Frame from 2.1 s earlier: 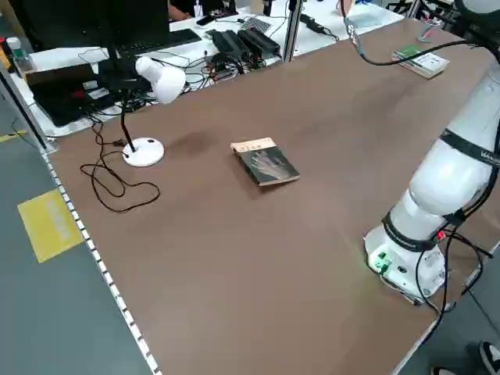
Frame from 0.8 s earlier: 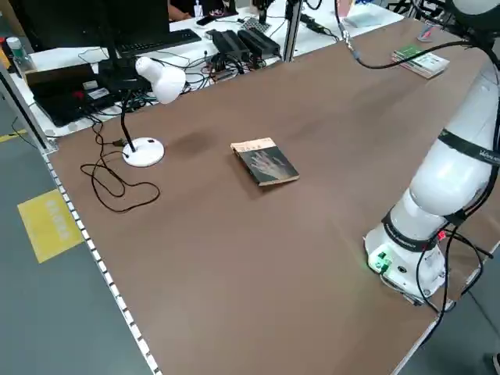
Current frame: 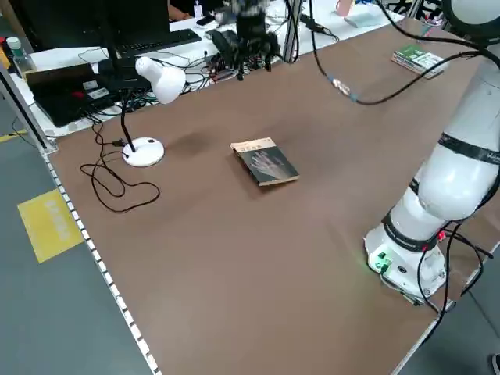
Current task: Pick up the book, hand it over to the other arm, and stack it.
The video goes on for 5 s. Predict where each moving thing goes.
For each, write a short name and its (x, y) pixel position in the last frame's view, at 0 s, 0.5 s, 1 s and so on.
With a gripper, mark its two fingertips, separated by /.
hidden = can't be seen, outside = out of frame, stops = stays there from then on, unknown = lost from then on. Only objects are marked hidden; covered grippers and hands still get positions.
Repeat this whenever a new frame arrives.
left gripper: (241, 79)/(269, 70) (234, 101)/(263, 92) (228, 123)/(257, 114) (225, 140)/(253, 130) (226, 150)/(254, 140) (227, 161)/(254, 150) (229, 165)/(255, 153) (230, 165)/(255, 153) (232, 166)/(255, 152) (234, 165)/(256, 151) (237, 165)/(257, 150)

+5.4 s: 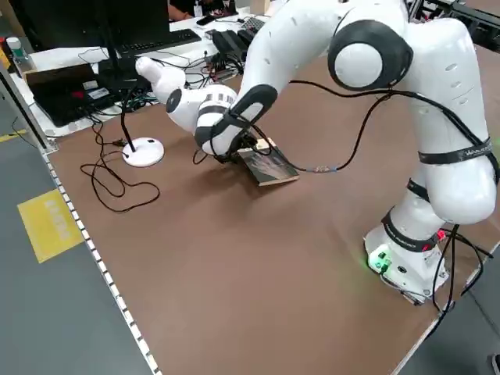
dark-covered book: (266, 162) (266, 162) (266, 162) (266, 162) (268, 163) (270, 158) (272, 147) (275, 135) (286, 116) (311, 86) (336, 57)
left gripper: (238, 165)/(257, 150) (240, 165)/(257, 149) (242, 165)/(256, 148) (244, 164)/(256, 148) (247, 161)/(254, 150) (249, 153)/(254, 146) (251, 139)/(256, 133) (253, 125)/(257, 119) (265, 105)/(269, 99) (290, 76)/(294, 70) (316, 47)/(319, 41)

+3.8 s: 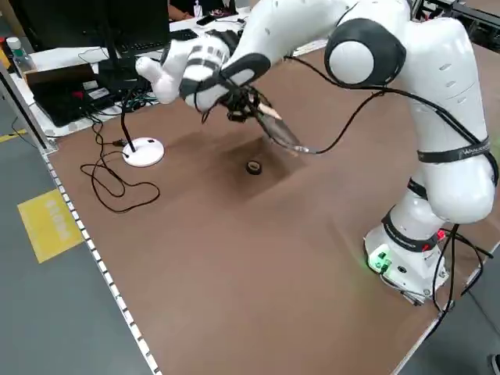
dark-covered book: (276, 127) (301, 98) (326, 69) (352, 39) hidden hidden hidden hidden hidden hidden hidden
left gripper: (255, 117)/(259, 111) (280, 88)/(284, 82) (306, 58)/(309, 53) (331, 29)/(334, 23) outside outside outside outside outside outside outside

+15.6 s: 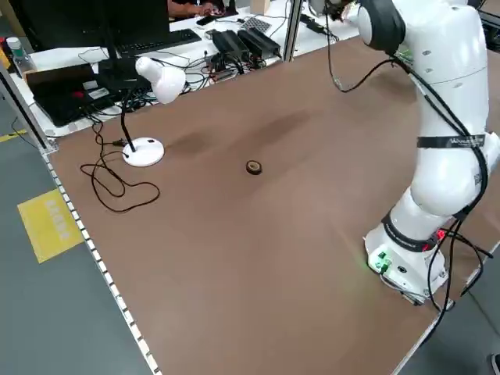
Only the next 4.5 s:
dark-covered book: hidden hidden hidden hidden hidden (428, 33) (427, 37) (426, 40) (425, 44) (425, 47)
left gripper: (342, 22)/(369, 16) (334, 21)/(362, 15) (325, 20)/(356, 14) (309, 24)/(341, 20) (291, 29)/(324, 26) (264, 31)/(293, 32) (256, 35)/(284, 35) (264, 36)/(292, 34) (274, 35)/(301, 33) (282, 35)/(309, 31)

